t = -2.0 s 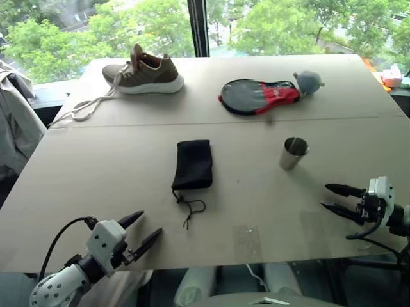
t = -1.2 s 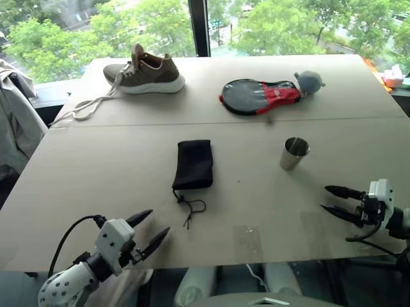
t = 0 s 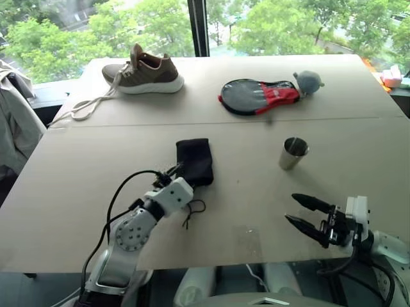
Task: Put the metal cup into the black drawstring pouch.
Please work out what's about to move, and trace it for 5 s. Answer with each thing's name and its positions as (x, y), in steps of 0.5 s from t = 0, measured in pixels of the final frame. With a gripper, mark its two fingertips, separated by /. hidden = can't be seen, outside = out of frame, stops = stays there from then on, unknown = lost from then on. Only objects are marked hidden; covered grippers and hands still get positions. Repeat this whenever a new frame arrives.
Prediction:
black drawstring pouch: (195, 163) (190, 161) (194, 148) (201, 143) (207, 140) (216, 141) (211, 139) (215, 137) (220, 135) (224, 136) (231, 146)
metal cup: (294, 153) (294, 153) (296, 154) (303, 156) (281, 146) (231, 143) (233, 143) hidden hidden hidden hidden
left gripper: (182, 163)/(194, 180) (181, 171)/(185, 173) (189, 152)/(193, 153) (195, 142)/(199, 146) (203, 138)/(206, 142) (214, 139)/(217, 143) (221, 135)/(224, 139) (226, 134)/(228, 139) (231, 134)/(234, 138) (236, 134)/(239, 138) (237, 130)/(240, 135)
right gripper: (291, 195)/(284, 215) (291, 187)/(283, 207) (296, 138)/(288, 157) (300, 153)/(295, 163) (277, 151)/(274, 156) (228, 150)/(225, 156) (225, 147)/(223, 152) (222, 142)/(220, 147) (222, 137)/(220, 142) (224, 134)/(221, 139) (234, 139)/(225, 159)

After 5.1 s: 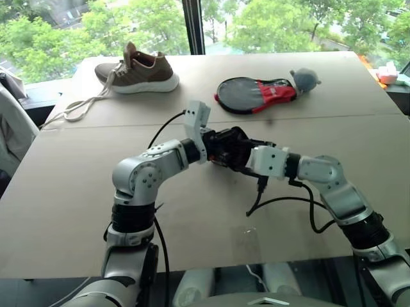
black drawstring pouch: (233, 148) (244, 137) (254, 127) (252, 124) (251, 122) (254, 117) (267, 107) (255, 116) (231, 115) (261, 111) (243, 133)
left gripper: (237, 130)/(240, 134) (244, 119)/(247, 123) (250, 108)/(252, 113) (249, 103)/(252, 107) (248, 98)/(251, 102) (248, 86)/(254, 89) (250, 52)/(264, 55) (252, 53)/(265, 57) (264, 50)/(275, 55) (261, 59)/(267, 62) (251, 98)/(257, 106)
right gripper: (236, 140)/(225, 163) (248, 145)/(238, 166) (249, 150)/(240, 166) (264, 114)/(258, 126) (279, 77)/(275, 86) (288, 42)/(286, 48) (273, 14)/(271, 23) (263, 15)/(261, 23) (261, 13)/(258, 22) (257, 15)/(254, 24) outside

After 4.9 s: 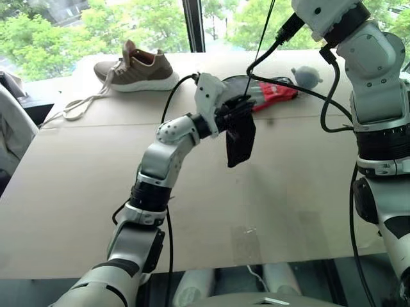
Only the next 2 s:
black drawstring pouch: (240, 135) (252, 123) (232, 121) (220, 149) (217, 152)
left gripper: (250, 95)/(256, 101) (252, 109)/(263, 125) (231, 113)/(243, 129) (211, 131)/(225, 145) (188, 182)/(199, 196)
right gripper: outside outside outside (256, 65)/(250, 79) (304, 153)/(297, 173)

